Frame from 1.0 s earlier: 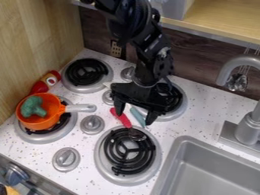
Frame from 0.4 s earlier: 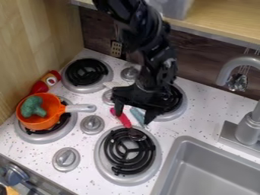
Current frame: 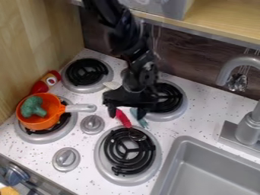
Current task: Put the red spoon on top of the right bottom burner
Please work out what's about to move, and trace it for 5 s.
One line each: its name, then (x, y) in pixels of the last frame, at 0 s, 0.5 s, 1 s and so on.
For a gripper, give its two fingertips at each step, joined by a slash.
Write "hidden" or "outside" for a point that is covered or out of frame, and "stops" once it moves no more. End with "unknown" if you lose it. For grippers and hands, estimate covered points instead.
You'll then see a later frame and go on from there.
red-handled spoon: (128, 125) (128, 125) (125, 125) (122, 126) (131, 125) (133, 136) (126, 151) (119, 161) (113, 152) stops
black robot gripper: (112, 118)/(139, 120) (108, 124)/(134, 124) (110, 124)/(131, 124) (115, 122)/(127, 123) (121, 121)/(134, 121) (120, 134)/(133, 130) (113, 151)/(123, 145) (106, 162)/(113, 153) (102, 153)/(108, 144) (102, 154)/(109, 144) (104, 150)/(115, 139)

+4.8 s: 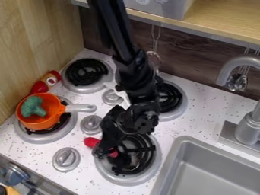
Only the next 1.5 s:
black robot gripper: (101, 157)/(110, 143) (108, 140)/(122, 133) (115, 123)/(134, 124) (122, 106)/(146, 114)

